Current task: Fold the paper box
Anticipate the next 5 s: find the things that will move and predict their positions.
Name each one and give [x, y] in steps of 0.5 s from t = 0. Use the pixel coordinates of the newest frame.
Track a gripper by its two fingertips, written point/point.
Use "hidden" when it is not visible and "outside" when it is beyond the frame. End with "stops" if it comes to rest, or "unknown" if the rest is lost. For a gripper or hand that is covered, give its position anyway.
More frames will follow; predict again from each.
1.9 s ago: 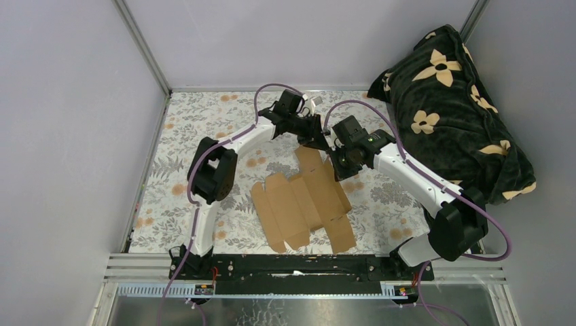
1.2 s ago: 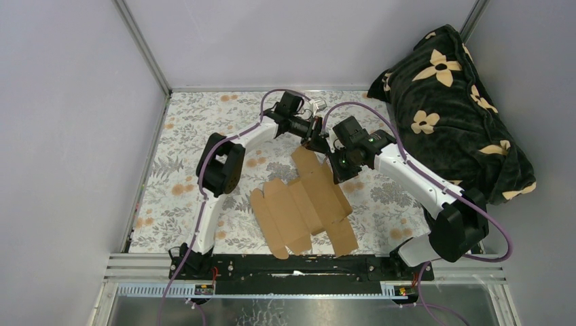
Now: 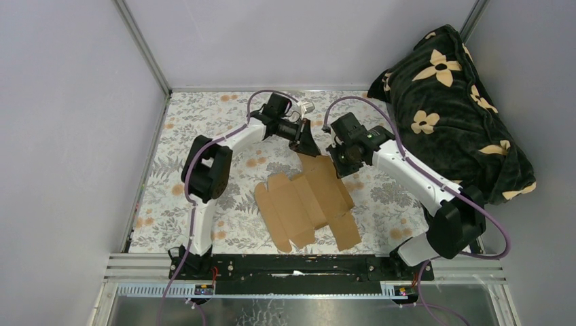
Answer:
brown cardboard box blank: [306, 200] [306, 194] [318, 189] [326, 196] [327, 198] [326, 200] [325, 201] [328, 204] [332, 208] [334, 212] [336, 215]
robot's left gripper: [318, 153]/[319, 153] [324, 168]/[325, 167] [302, 145]/[304, 144] [307, 129]/[309, 128] [309, 132]/[311, 130] [316, 138]/[318, 136] [314, 152]/[315, 151] [311, 156]/[312, 155] [315, 167]/[317, 167] [313, 172]/[316, 172] [314, 174]/[317, 175]
robot's right gripper: [339, 176]/[339, 176] [339, 172]/[339, 172] [349, 168]/[349, 168] [352, 169]/[352, 169] [349, 171]/[349, 171] [347, 172]/[347, 172] [342, 173]/[342, 173] [342, 172]/[342, 172] [345, 177]/[345, 177] [346, 182]/[346, 182] [347, 186]/[347, 186]

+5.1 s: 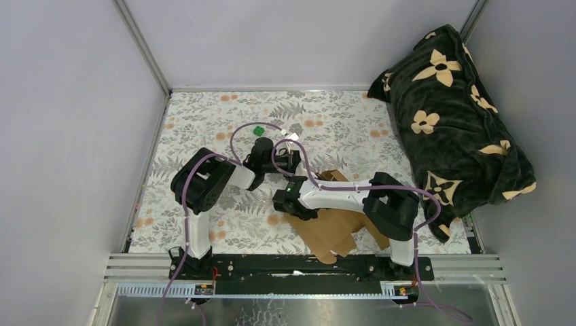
brown cardboard box blank: [337, 216] [337, 219] [338, 221] [340, 222] [341, 222] [341, 222] [342, 222] [344, 222] [348, 221] [353, 220] [356, 217]
robot's left gripper: [313, 175]/[316, 175] [311, 179]/[315, 180] [312, 183]/[317, 185] [317, 189]/[322, 192] [318, 188]/[324, 192] [320, 188]/[326, 194] [326, 190]/[332, 196] [328, 187]/[333, 190] [329, 185]/[333, 188] [333, 179]/[339, 182] [332, 175]/[339, 178]
robot's right gripper: [347, 188]/[347, 188] [346, 191]/[346, 191] [343, 195]/[343, 195] [343, 198]/[343, 198] [343, 200]/[343, 200] [342, 201]/[342, 201] [344, 203]/[344, 203] [345, 204]/[345, 204] [346, 206]/[346, 206] [352, 206]/[352, 206] [355, 204]/[357, 201]

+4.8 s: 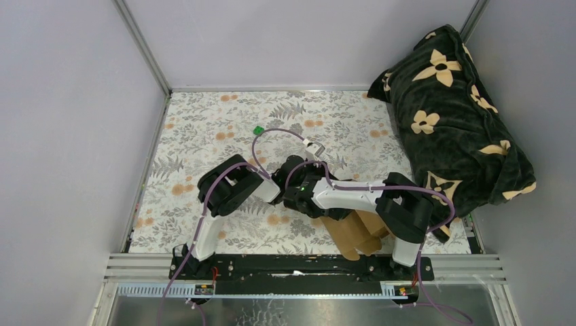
brown cardboard box blank: [356, 219] [356, 214] [356, 212] [357, 212] [358, 212] [359, 211] [360, 212] [362, 212] [363, 212] [364, 212] [370, 211]
robot's left gripper: [333, 175]/[339, 179] [331, 175]/[338, 178] [335, 171]/[342, 174] [337, 171]/[344, 175] [341, 171]/[349, 175] [342, 170]/[350, 174] [343, 166]/[352, 171] [346, 166]/[354, 172] [349, 165]/[357, 171] stops
robot's right gripper: [353, 206]/[354, 204] [359, 198]/[362, 192] [364, 189]/[366, 185] [364, 190]/[366, 186] [365, 190]/[367, 187] [366, 190]/[368, 187] [367, 192]/[369, 188] [368, 193]/[370, 189] [367, 196]/[374, 187] [359, 200]/[369, 191] [349, 204]/[361, 196]

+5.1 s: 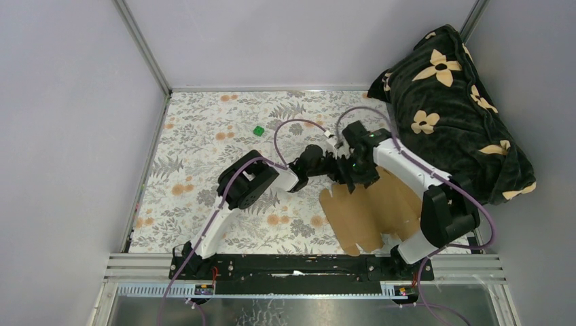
brown cardboard box blank: [372, 210] [374, 212] [374, 213] [374, 213] [374, 213] [374, 213] [374, 214] [370, 214] [352, 204] [331, 192] [335, 185]
robot's left gripper: [350, 167]/[358, 173] [354, 170]/[361, 179] [322, 145]/[335, 153] [298, 158]/[312, 164] [295, 161]/[310, 167] [296, 162]/[310, 168] [298, 163]/[311, 169] [298, 163]/[311, 169] [291, 158]/[305, 164] [284, 153]/[297, 158] [281, 154]/[294, 158]
robot's right gripper: [351, 192]/[364, 187] [358, 162]/[373, 162] [357, 177]/[372, 177] [353, 181]/[368, 181] [351, 183]/[366, 184] [354, 180]/[369, 180] [356, 183]/[368, 184] [357, 185]/[358, 185] [333, 175]/[333, 175] [306, 168]/[310, 168] [319, 142]/[332, 144]

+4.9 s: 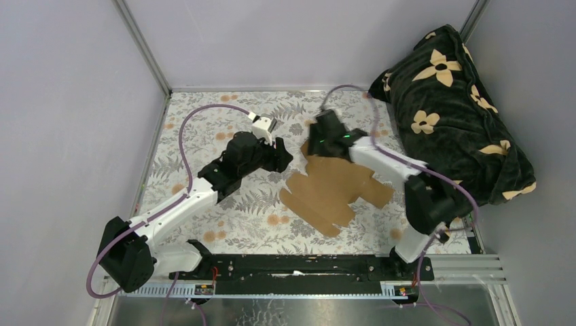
brown cardboard box blank: [335, 185] [336, 185] [338, 185] [336, 185] [331, 184] [330, 184] [328, 183] [315, 180] [309, 178] stops
robot's left gripper: [280, 152]/[293, 157] [304, 187]/[310, 190] [302, 206]/[307, 207] [298, 201]/[304, 201] [290, 191]/[295, 191] [290, 191]/[295, 192] [288, 190]/[296, 190] [275, 185]/[283, 184] [268, 178]/[286, 178] [260, 151]/[280, 149] [266, 158]/[285, 156]
robot's right gripper: [308, 151]/[322, 151] [349, 136]/[361, 139] [349, 145]/[359, 148] [349, 155]/[360, 158] [352, 166]/[361, 167] [357, 170]/[360, 170] [358, 170]/[364, 170] [346, 173]/[349, 172] [337, 174]/[360, 172] [344, 152]/[368, 153] [344, 165]/[365, 168]

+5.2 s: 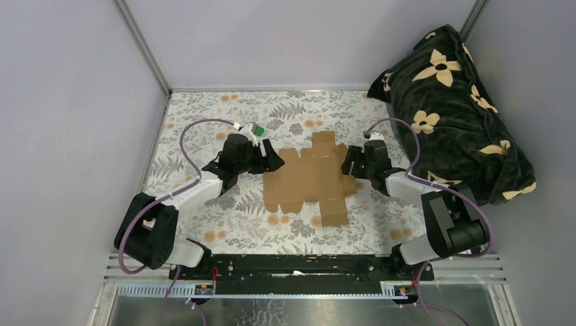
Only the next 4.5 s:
brown cardboard box blank: [310, 178] [310, 178] [311, 177] [314, 176] [319, 182] [319, 181] [320, 183] [319, 186] [318, 189] [316, 192]
robot's left gripper: [269, 163]/[283, 161] [273, 167]/[284, 166] [275, 167]/[285, 166] [277, 149]/[287, 147] [279, 133]/[288, 130] [286, 142]/[295, 140] [296, 125]/[304, 123] [307, 135]/[315, 133] [303, 147]/[310, 146] [300, 152]/[306, 153]
robot's right gripper: [343, 166]/[359, 168] [341, 169]/[351, 170] [343, 165]/[346, 165] [347, 159]/[347, 159] [348, 159]/[348, 159] [343, 156]/[343, 156] [339, 159]/[339, 159] [334, 163]/[334, 163] stops

